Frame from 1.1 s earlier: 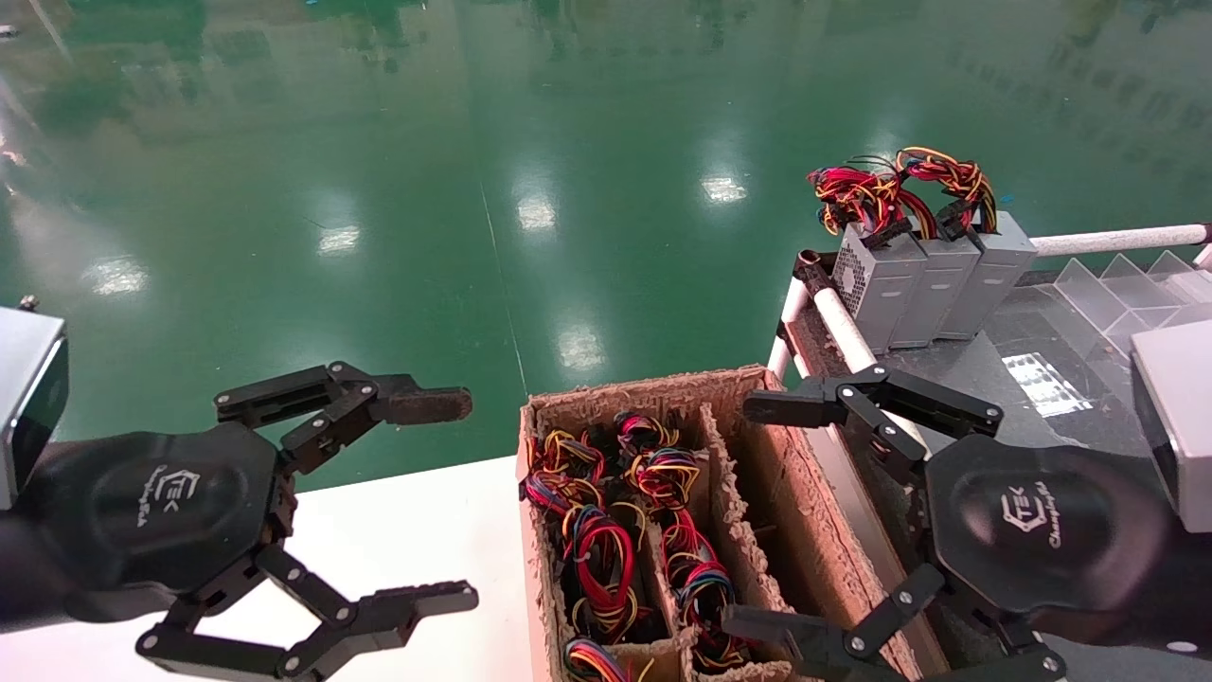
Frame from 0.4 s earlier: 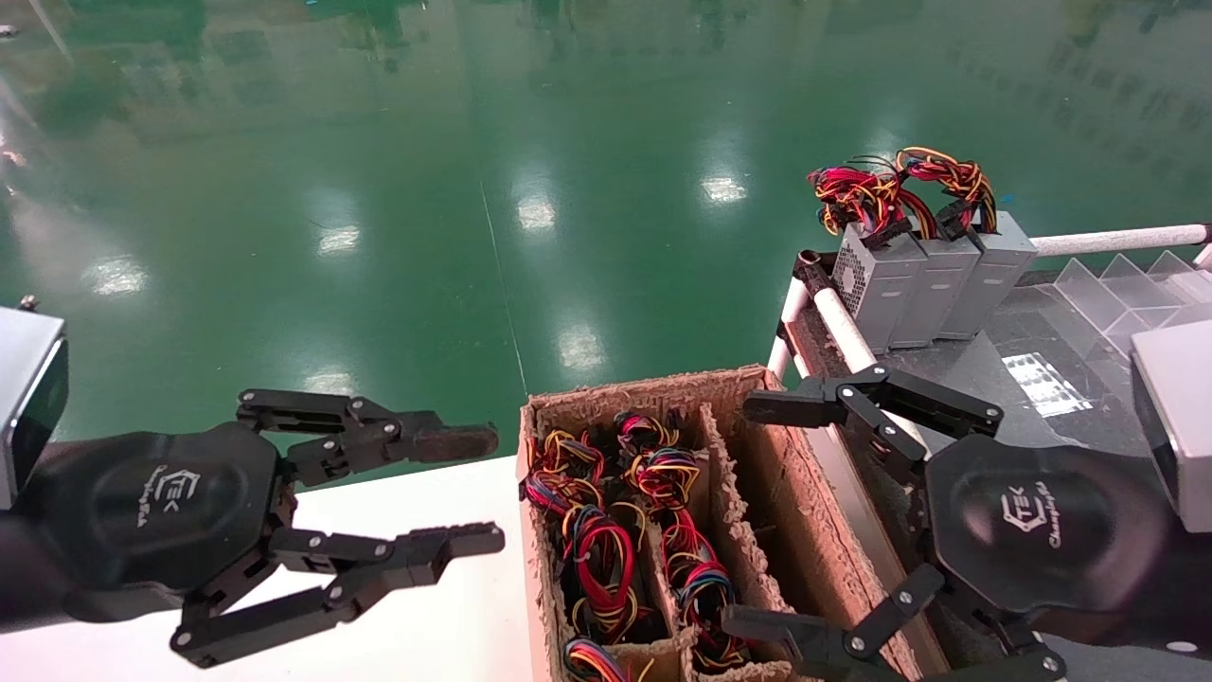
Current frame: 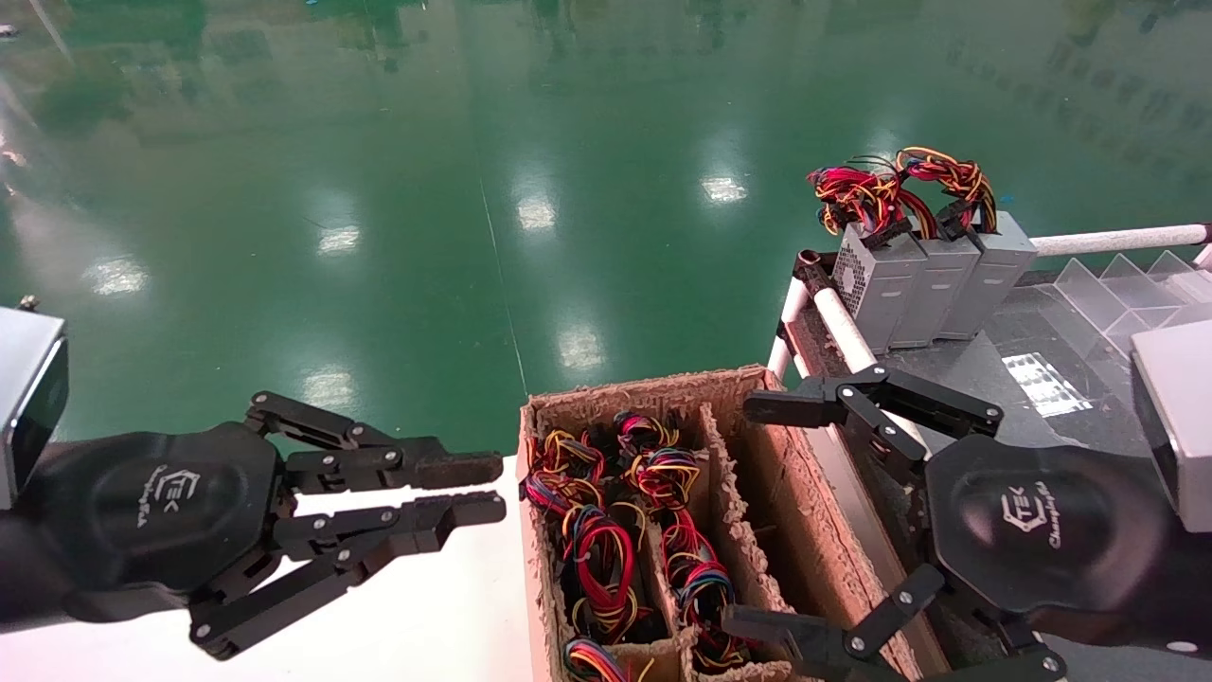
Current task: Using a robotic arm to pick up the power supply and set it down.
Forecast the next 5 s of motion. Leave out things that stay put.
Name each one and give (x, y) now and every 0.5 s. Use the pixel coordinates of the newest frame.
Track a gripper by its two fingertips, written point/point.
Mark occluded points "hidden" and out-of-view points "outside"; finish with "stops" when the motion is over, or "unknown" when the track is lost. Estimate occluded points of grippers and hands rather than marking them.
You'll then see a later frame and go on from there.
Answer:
gray power supply with colored cables: (710, 621) (710, 621) (710, 621) (710, 621) (710, 621) (710, 621) (710, 621) (710, 621) (729, 575) (754, 512) (910, 379)
robot's left gripper: (500, 520)/(500, 460) (503, 497)/(503, 482) (502, 505)/(502, 474) (493, 545)/(494, 441) (471, 591)/(475, 409) (460, 608)/(466, 400) stops
robot's right gripper: (731, 616)/(742, 446) (731, 616)/(742, 446) (734, 610)/(745, 445) (737, 609)/(755, 488) (729, 646)/(746, 547) (711, 643)/(726, 559) (703, 628)/(712, 574) (699, 618)/(703, 597) (708, 563)/(710, 554) (768, 409)/(771, 400) (928, 234)/(933, 225)

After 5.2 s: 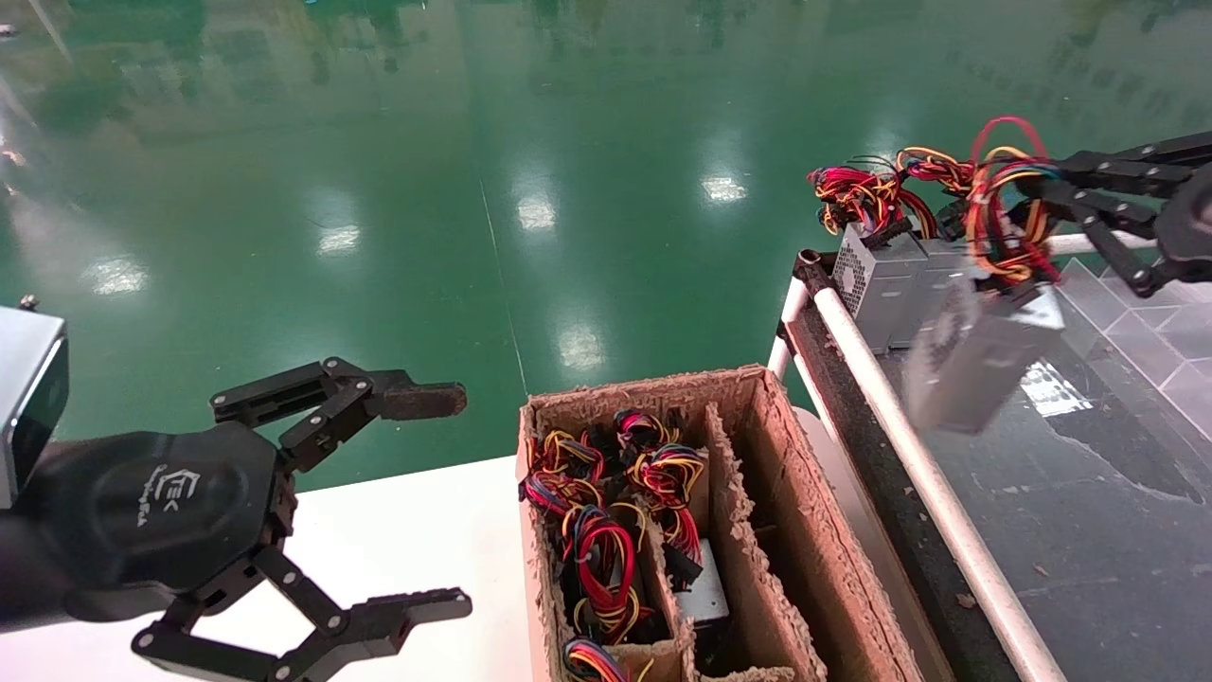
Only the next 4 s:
gray power supply with colored cables: (987, 314) (989, 340) (951, 343) (914, 311) stops
robot's right gripper: (993, 215)/(999, 207) (1016, 244)/(1022, 237) (954, 248)/(959, 242) (919, 219)/(923, 212) (914, 223)/(919, 214) (911, 244)/(925, 220) (927, 234)/(961, 180) (938, 181)/(997, 107) (884, 225)/(938, 146)

